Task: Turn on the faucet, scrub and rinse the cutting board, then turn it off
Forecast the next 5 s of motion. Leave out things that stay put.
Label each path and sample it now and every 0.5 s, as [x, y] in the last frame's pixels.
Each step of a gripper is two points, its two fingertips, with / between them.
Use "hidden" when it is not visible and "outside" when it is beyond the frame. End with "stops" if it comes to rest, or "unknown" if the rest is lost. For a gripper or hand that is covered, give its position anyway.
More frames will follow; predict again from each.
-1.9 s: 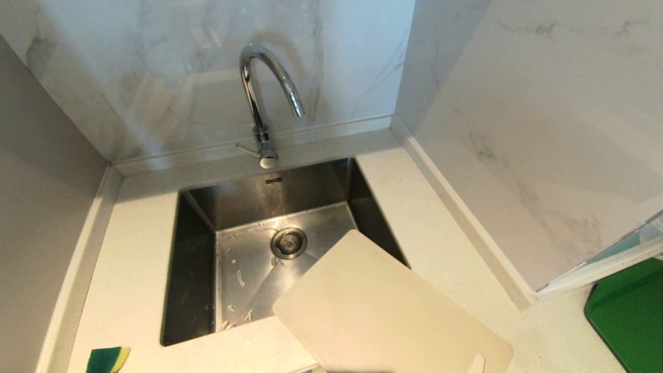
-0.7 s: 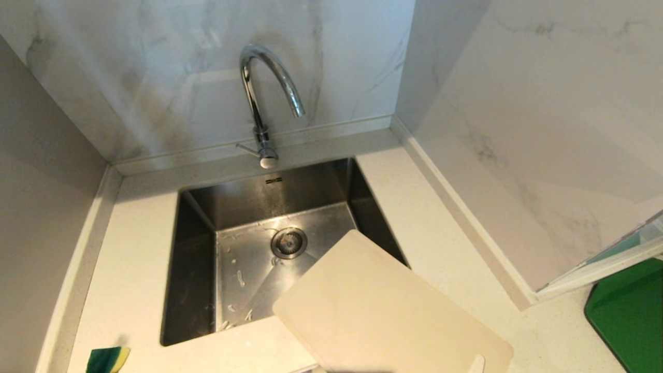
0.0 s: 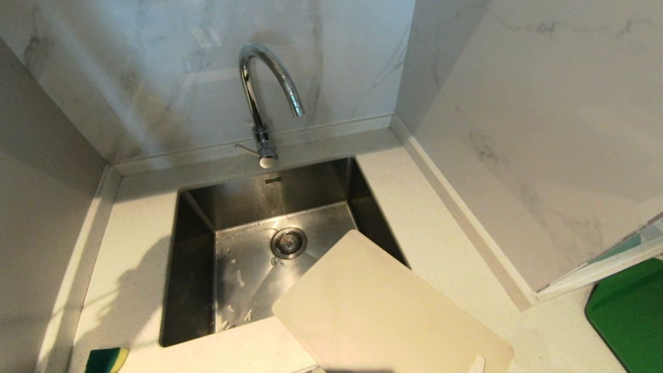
robot's left gripper: outside [84, 77]/[85, 78] [108, 82]/[110, 82] [137, 92]/[139, 92] [169, 108]/[170, 108] [200, 142]/[201, 142] [228, 146]/[229, 146] [236, 137]/[237, 137] [237, 145]/[243, 145] [219, 140]/[248, 137] [203, 170]/[242, 164]

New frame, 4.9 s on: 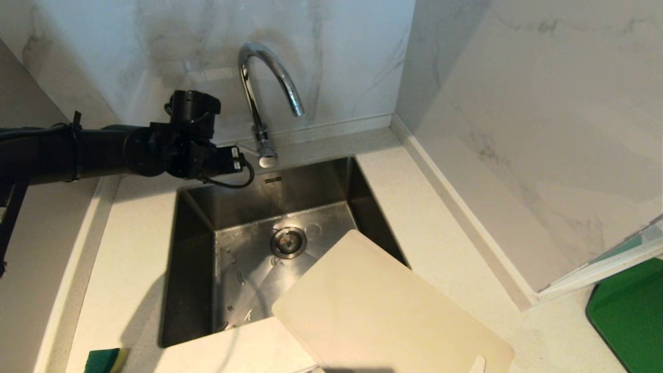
robot's left gripper: [204, 167]/[242, 161] [210, 160]/[252, 149] [210, 150]/[251, 135] [209, 151]/[251, 134] [200, 155]/[243, 139] [202, 162]/[244, 146] [198, 167]/[239, 152] [200, 174]/[240, 159] [202, 169]/[244, 154] [208, 159]/[250, 143] [205, 143]/[249, 129]

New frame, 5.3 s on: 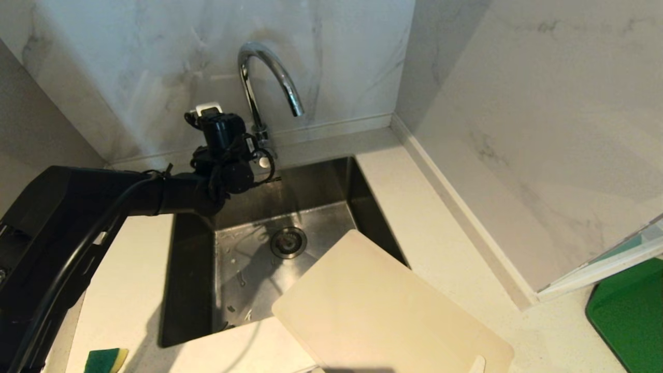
robot's left gripper: [203, 148]/[246, 135] [202, 159]/[243, 147] [199, 165]/[240, 153] [205, 189]/[244, 172] [207, 192]/[246, 176] [203, 188]/[244, 172] [192, 177]/[238, 159] [181, 167]/[228, 152] [173, 170]/[182, 169] [143, 213]/[144, 213] [116, 275]/[117, 275]

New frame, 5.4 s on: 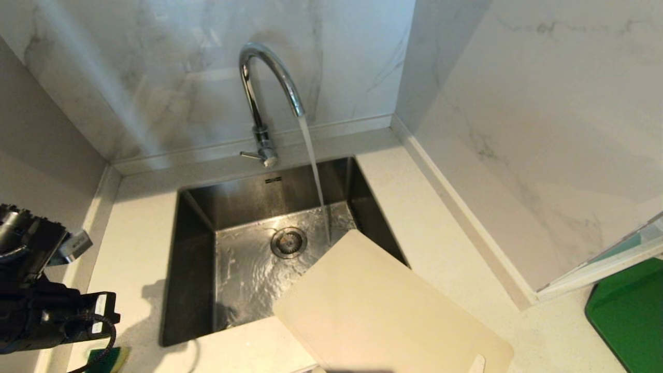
green and yellow sponge: [107, 363] [107, 363] [107, 363] [107, 363] [107, 363] [107, 363] [107, 363] [107, 363] [107, 363] [111, 362] [110, 348]
robot's left gripper: [113, 320]/[114, 319] [122, 309]/[123, 308] [101, 343]/[103, 343] [87, 359]/[106, 357] outside/[116, 369] outside outside outside outside outside [107, 366]/[108, 366]

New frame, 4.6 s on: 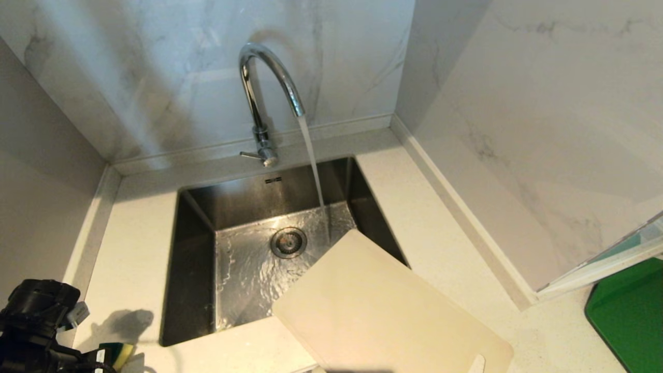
green and yellow sponge: [112, 362] [107, 343] [70, 304] hidden hidden hidden hidden [1, 368] [4, 368] hidden hidden
robot's left gripper: outside [104, 361]/[105, 360] [59, 316]/[61, 316] [7, 291]/[8, 291] outside outside outside outside outside outside outside

